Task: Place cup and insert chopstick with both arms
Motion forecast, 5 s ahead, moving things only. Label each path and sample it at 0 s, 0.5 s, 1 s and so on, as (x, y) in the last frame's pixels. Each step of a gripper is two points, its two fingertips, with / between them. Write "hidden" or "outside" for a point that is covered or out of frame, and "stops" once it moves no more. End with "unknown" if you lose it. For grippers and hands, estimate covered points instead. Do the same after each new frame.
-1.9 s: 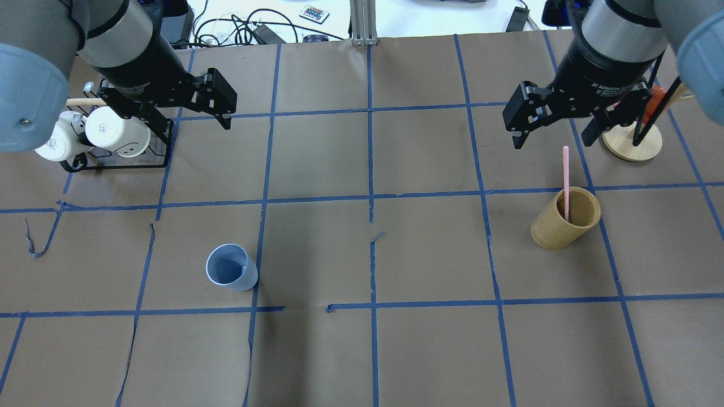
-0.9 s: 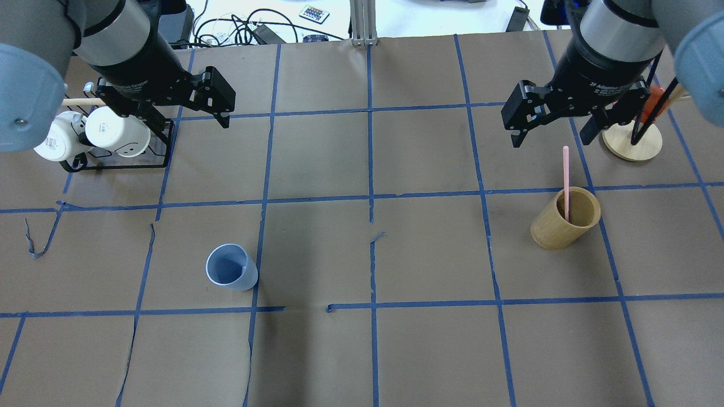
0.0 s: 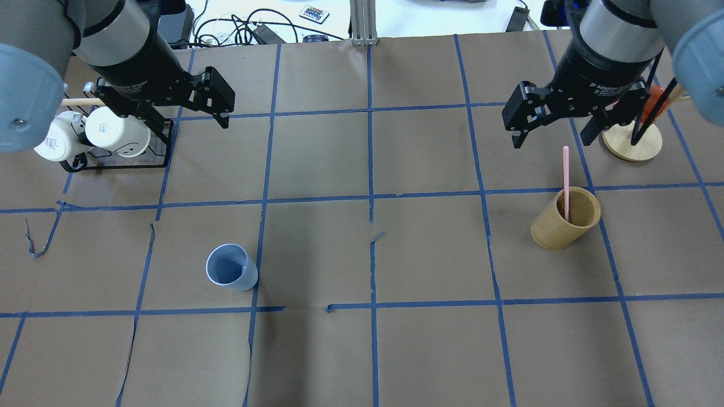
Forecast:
light blue cup: (232, 267) (232, 267) (232, 267) (232, 267) (232, 267) (232, 267) (232, 267) (232, 267) (233, 263) (267, 250) (334, 252)
pink chopstick: (567, 190) (567, 190) (567, 190) (567, 190) (567, 190) (567, 190) (567, 190) (566, 190) (569, 176) (584, 140) (583, 111)
robot's left gripper: (166, 127)/(225, 123) (166, 128)/(225, 124) (166, 131)/(225, 128) (169, 162)/(226, 164) (157, 193)/(209, 197) (169, 234)/(216, 237) (180, 256)/(224, 257) (196, 269)/(219, 270) (211, 263)/(213, 263) (241, 247)/(243, 247) (312, 255)/(315, 255)
robot's right gripper: (518, 143)/(581, 141) (516, 142)/(579, 141) (515, 145)/(578, 143) (527, 140)/(586, 139) (538, 143)/(589, 134) (544, 165)/(591, 154) (549, 167)/(579, 159) (560, 156)/(569, 154) (567, 132)/(572, 131) (584, 92)/(590, 91) (590, 54)/(596, 53)

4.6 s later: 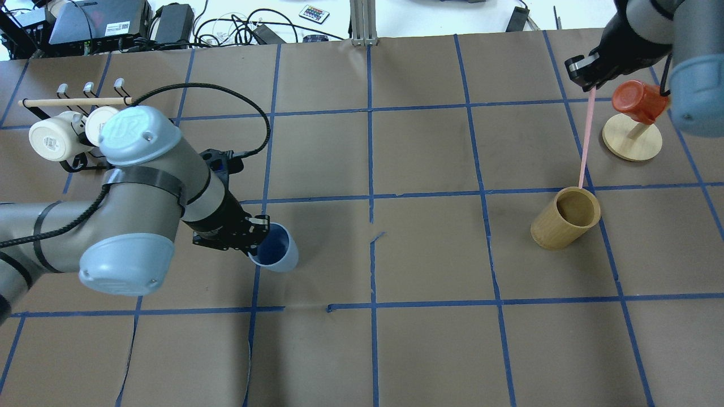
light blue cup: (274, 248) (337, 251) (361, 246) stops
pink chopstick: (587, 133) (580, 111) (563, 110) (552, 112) (526, 111) (469, 109) (423, 141) (378, 174) (361, 192) (364, 205) (362, 211)
robot's left gripper: (252, 249)/(254, 249) (318, 255)/(320, 255) (340, 250)/(342, 249) (344, 250)/(348, 248) (323, 231)/(350, 227) (234, 177)/(280, 176) (180, 155)/(227, 160) (171, 145)/(219, 149) stops
robot's right gripper: (587, 85)/(592, 84) (589, 52)/(595, 51) (575, 51)/(580, 51) (562, 54)/(567, 54) (532, 57)/(538, 57) (474, 52)/(480, 52) (403, 89)/(409, 89) (374, 128)/(379, 129) (363, 147)/(368, 147) (364, 161)/(369, 161) (361, 166)/(373, 166)

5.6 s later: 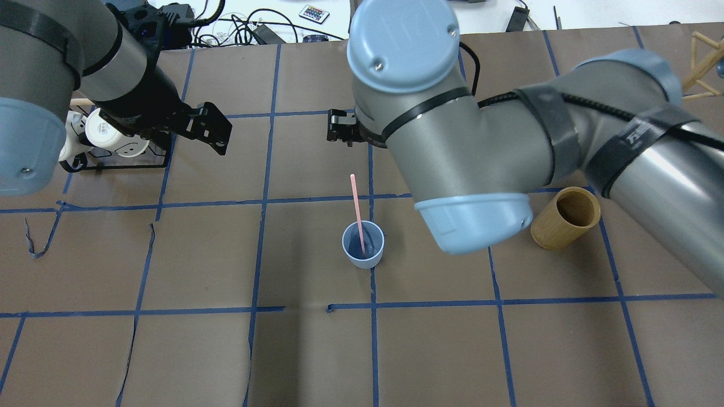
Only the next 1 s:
robot's right gripper: (355, 140)/(411, 143) (438, 111)/(498, 113) (493, 126)/(555, 128)

